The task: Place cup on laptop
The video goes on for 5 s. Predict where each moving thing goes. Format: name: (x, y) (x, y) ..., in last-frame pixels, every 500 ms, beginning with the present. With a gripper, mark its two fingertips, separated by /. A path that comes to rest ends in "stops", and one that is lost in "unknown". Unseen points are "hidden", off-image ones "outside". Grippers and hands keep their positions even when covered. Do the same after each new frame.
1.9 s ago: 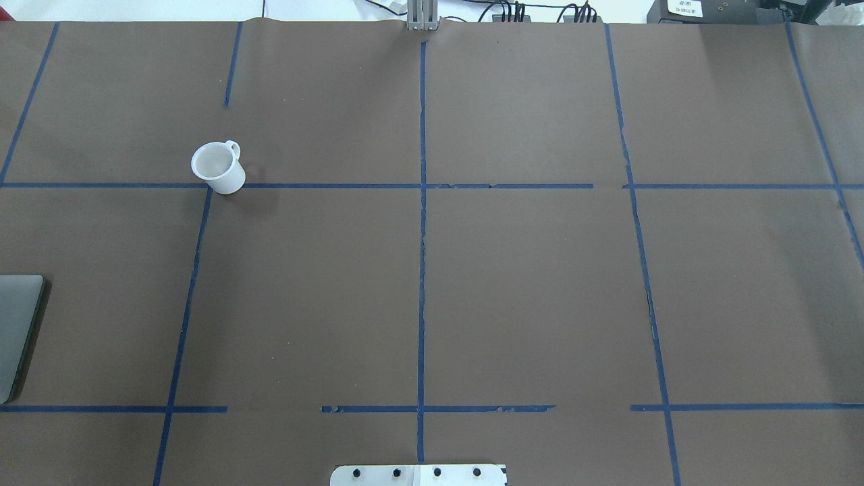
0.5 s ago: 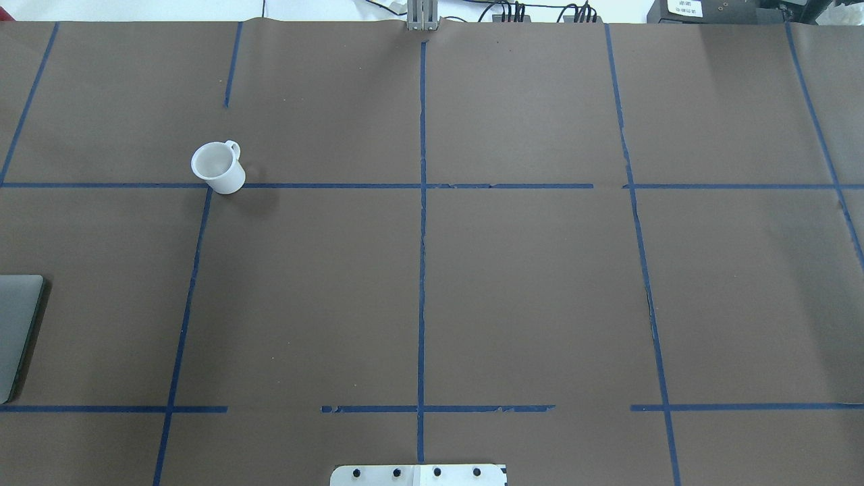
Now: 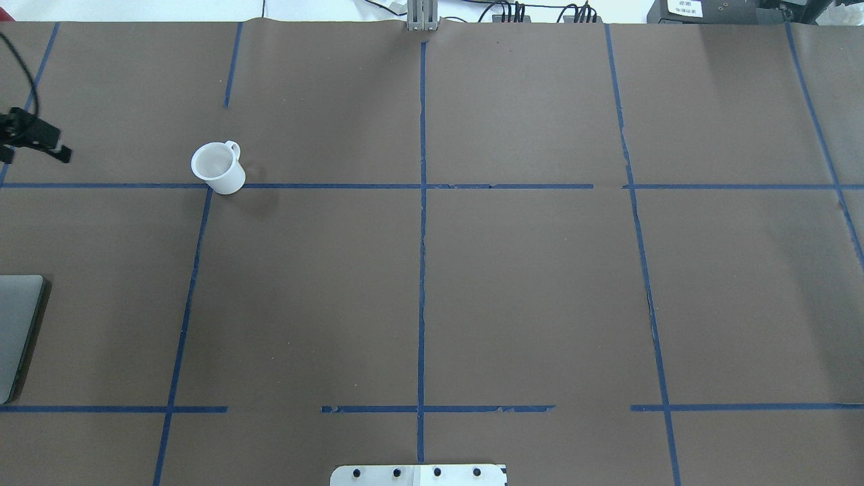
white cup: (219, 167) (219, 167) (219, 167) (219, 167) (219, 168) (190, 175) (145, 185) (100, 195) hidden hidden hidden
robot's left gripper: (11, 150)/(62, 152) (158, 136)/(205, 143) (202, 127)/(247, 136) (212, 139)/(251, 149) (217, 146)/(248, 155) (228, 153)/(236, 155) (190, 145)/(198, 147) (64, 183)/(73, 185) outside outside outside

